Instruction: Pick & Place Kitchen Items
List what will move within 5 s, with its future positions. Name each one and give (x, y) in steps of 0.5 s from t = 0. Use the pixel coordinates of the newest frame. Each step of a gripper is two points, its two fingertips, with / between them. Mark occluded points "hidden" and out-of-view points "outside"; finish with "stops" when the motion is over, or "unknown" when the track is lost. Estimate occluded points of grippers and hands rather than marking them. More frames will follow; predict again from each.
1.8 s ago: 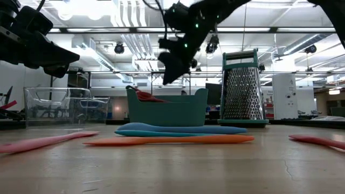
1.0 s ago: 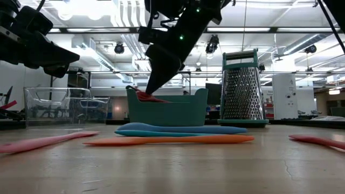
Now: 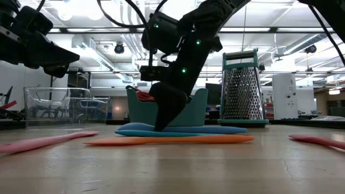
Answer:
blue silicone spoon: (180, 129) (174, 116) (168, 103) (162, 90) (160, 55) (167, 62) (168, 85) (164, 96) stops
robot's right gripper: (157, 135)/(160, 132) (158, 135)/(159, 135) (151, 125)/(152, 124) (144, 92)/(145, 92) (146, 52)/(147, 52) (157, 60)/(158, 60) (158, 84)/(159, 84) (159, 91)/(163, 90) (149, 70)/(153, 69) (150, 34)/(150, 34) outside

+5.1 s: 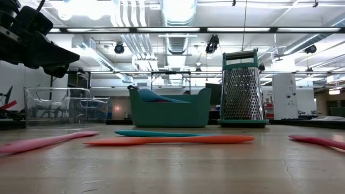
robot's left gripper: (75, 63)/(75, 63) (75, 63)/(75, 63) (75, 63)/(75, 63) (75, 63)/(75, 63) (75, 63)/(75, 63) (75, 63)/(75, 63) (83, 47)/(83, 47) (83, 22)/(82, 21) (99, 30)/(98, 23) (90, 73)/(100, 68) (84, 102)/(97, 100)
robot's right gripper: outside outside (249, 21)/(249, 21) (270, 18)/(270, 18) (279, 16)/(279, 16) (271, 27)/(271, 27) stops

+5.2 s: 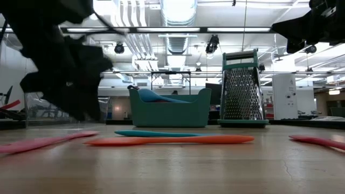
pink silicone spatula: (45, 141) (44, 141) (42, 140) (42, 140) (41, 140) (42, 133) (44, 118) (45, 95) (60, 62) (69, 50) (70, 61)
robot's left gripper: (81, 113)/(95, 112) (79, 125)/(92, 127) (78, 128)/(83, 129) (80, 110)/(85, 109) (77, 117)/(91, 117) (73, 129)/(87, 131) (72, 136)/(74, 136) (81, 100)/(82, 100) (92, 48)/(93, 48) (84, 36)/(86, 36) (85, 51)/(86, 52)

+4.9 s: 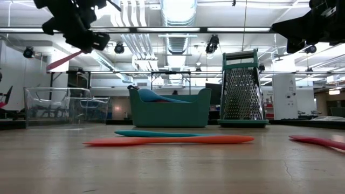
pink silicone spatula: (69, 58) (73, 73) (69, 87) (62, 102) (57, 118) (57, 125) stops
robot's left gripper: (85, 48)/(86, 48) (90, 67)/(91, 68) (89, 89)/(90, 90) (81, 92)/(83, 94) (83, 89)/(86, 93) (115, 68)/(119, 68) (158, 35)/(159, 31) (186, 87)/(187, 87) (189, 114)/(188, 115) (186, 122)/(185, 124) (184, 130)/(184, 133)

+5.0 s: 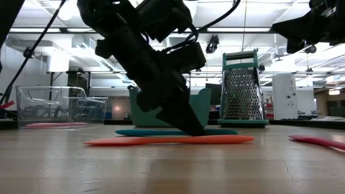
teal silicone spatula: (175, 133) (171, 128) (149, 92) (107, 41) (78, 53) (66, 82) (65, 110) (65, 123) stops
robot's left gripper: (184, 130)/(184, 133) (187, 128)/(187, 128) (164, 79)/(163, 79) (116, 26)/(117, 26) (91, 51)/(92, 51) (81, 79)/(82, 80) (83, 77)/(86, 79) (99, 76)/(102, 76) (107, 56)/(105, 51) (112, 66)/(103, 59) (119, 96)/(108, 95)

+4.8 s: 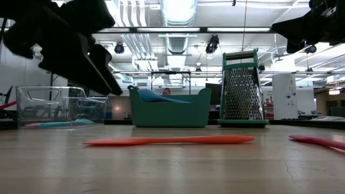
orange silicone spatula: (169, 140) (169, 140) (170, 140) (171, 141) (172, 141) (169, 141) (169, 141) (169, 141) (172, 138) (170, 135) (127, 90)
robot's left gripper: (116, 86)/(106, 85) (117, 115)/(106, 119) (117, 132)/(107, 137) (109, 138)/(103, 142) (105, 140)/(103, 142) (106, 109)/(104, 109) (105, 107)/(94, 109) (107, 130)/(92, 139) (98, 155)/(93, 159) (103, 130)/(102, 130) (82, 70)/(82, 71)

